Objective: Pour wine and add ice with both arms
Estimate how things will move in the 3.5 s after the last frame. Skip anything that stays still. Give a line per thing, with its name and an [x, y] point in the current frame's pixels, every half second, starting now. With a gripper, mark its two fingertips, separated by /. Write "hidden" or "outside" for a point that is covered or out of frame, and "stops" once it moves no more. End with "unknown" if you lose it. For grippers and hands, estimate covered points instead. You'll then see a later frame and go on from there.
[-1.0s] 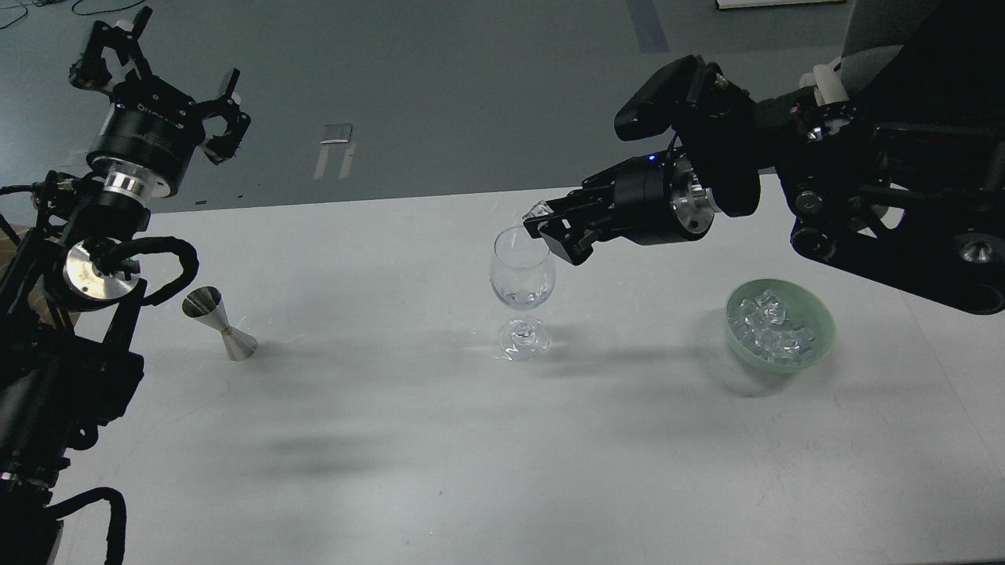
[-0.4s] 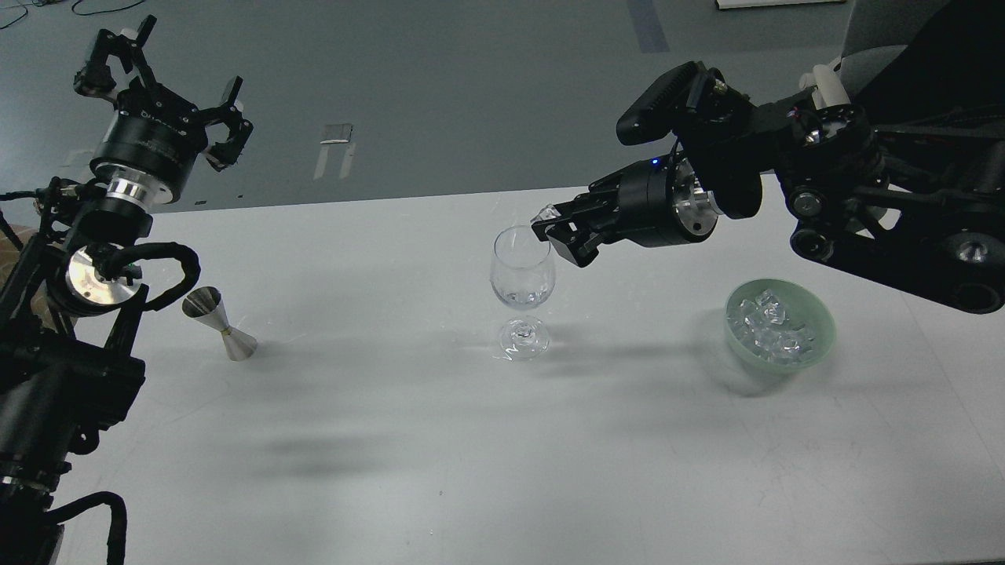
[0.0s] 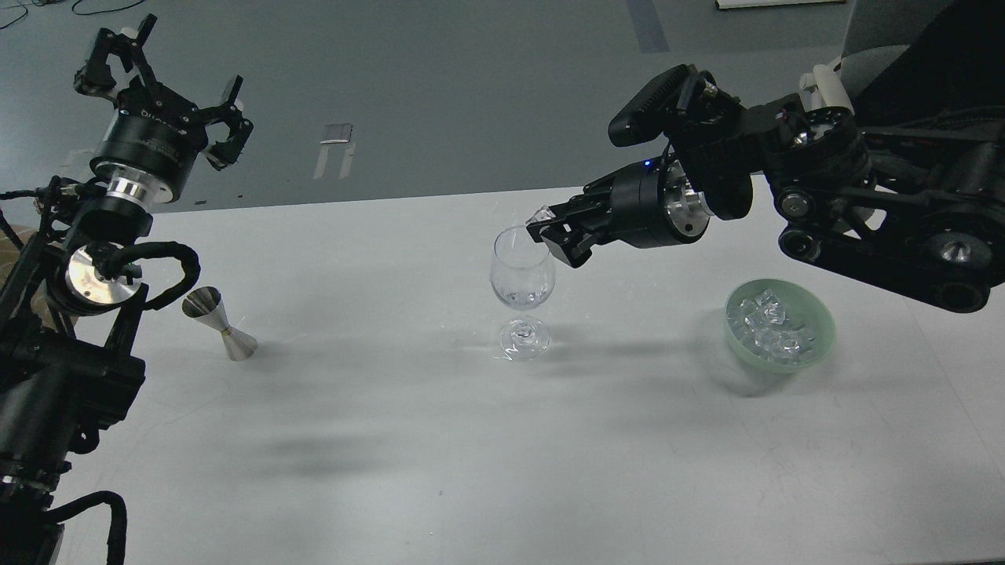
clear ice cube: [542, 220] [532, 223] [525, 228] [523, 284] [523, 292] stops
robot's left gripper: [152, 20]/[232, 75] [152, 21]/[232, 76] [152, 21]/[232, 76] [152, 21]/[232, 76] [150, 20]/[231, 75] [155, 26]/[234, 81] [160, 39]/[237, 92] [175, 51]/[252, 101]
robot's right gripper: [537, 236]/[546, 227] [525, 241]/[536, 229] [515, 247]/[532, 230] [504, 251]/[524, 230] [522, 144]/[578, 108] outside outside outside/[762, 31]

